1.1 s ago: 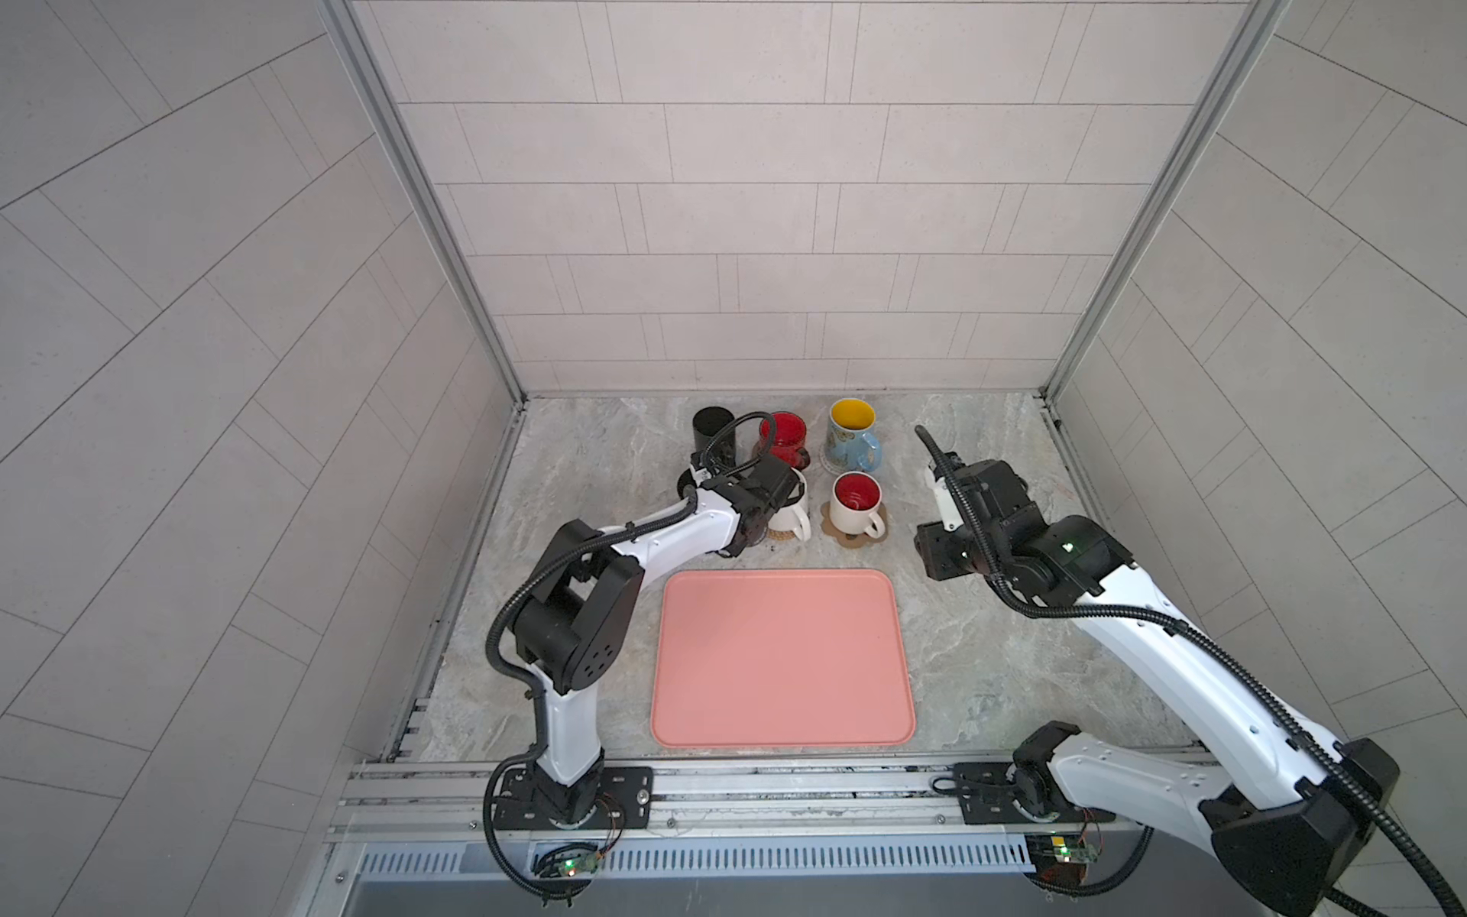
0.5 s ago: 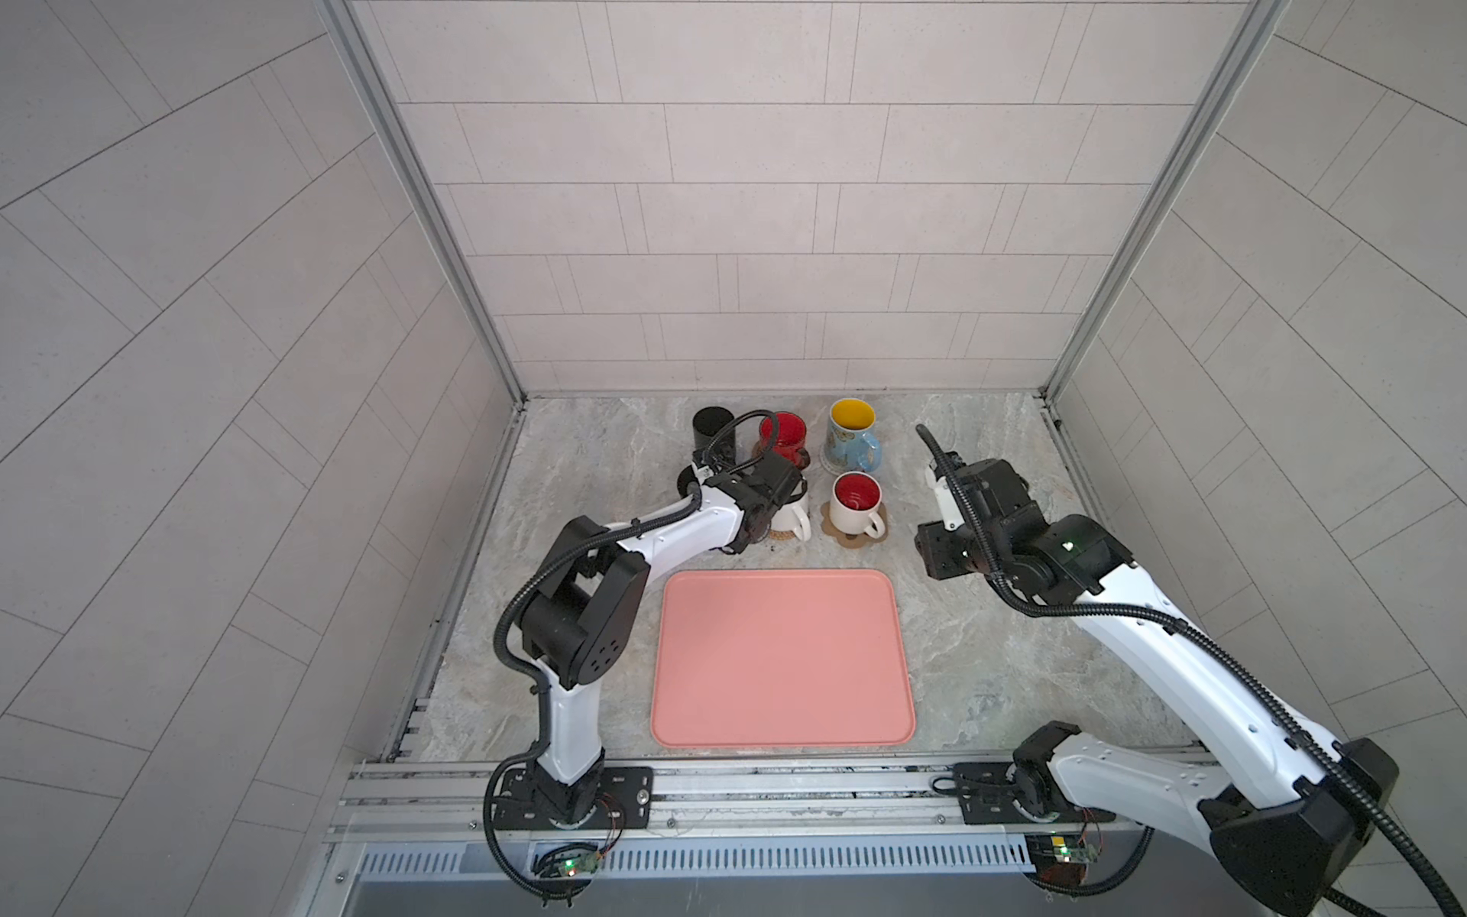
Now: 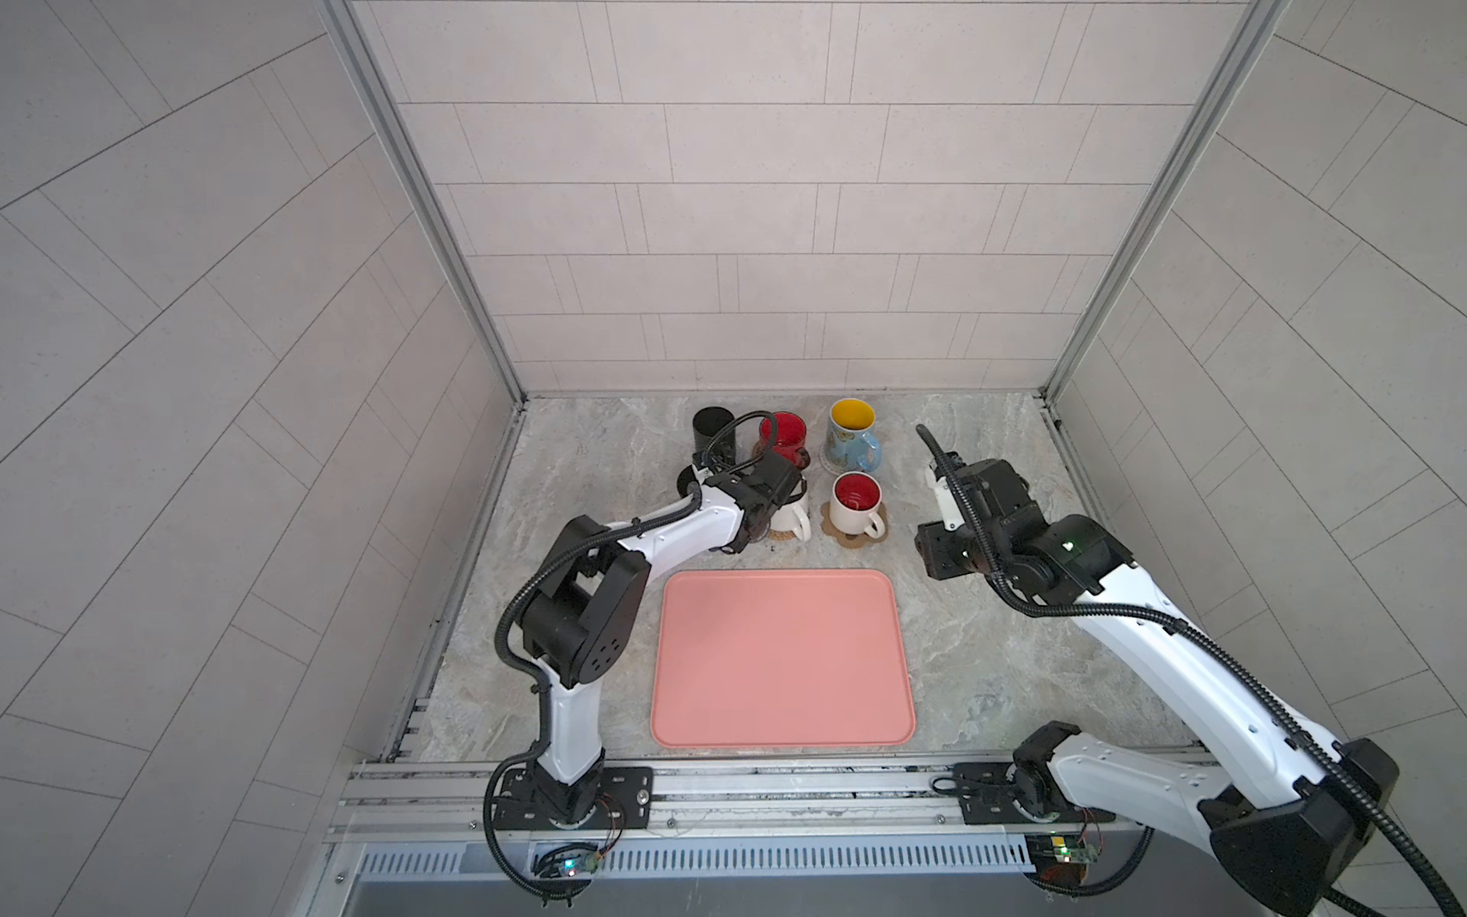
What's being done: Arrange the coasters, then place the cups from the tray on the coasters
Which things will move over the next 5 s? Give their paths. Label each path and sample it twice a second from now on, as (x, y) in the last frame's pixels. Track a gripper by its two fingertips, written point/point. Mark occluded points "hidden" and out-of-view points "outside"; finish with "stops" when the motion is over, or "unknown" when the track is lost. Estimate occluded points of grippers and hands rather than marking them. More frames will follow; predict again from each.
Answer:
left gripper: (786, 495)/(756, 481) (779, 498)/(748, 483) (772, 501)/(740, 484) (766, 504)/(731, 486) (701, 526)/(655, 515) (636, 548)/(579, 544) (623, 571)/(560, 572) (623, 560)/(564, 561) (629, 549)/(569, 549) (631, 543)/(571, 543) (633, 536)/(573, 536)
right gripper: (935, 559)/(956, 532) (940, 554)/(966, 528) (944, 549)/(976, 524) (949, 543)/(986, 520) (952, 539)/(999, 525) (955, 535)/(1013, 529) (967, 555)/(1031, 556) (970, 552)/(1032, 556) (962, 545)/(1025, 549) stops

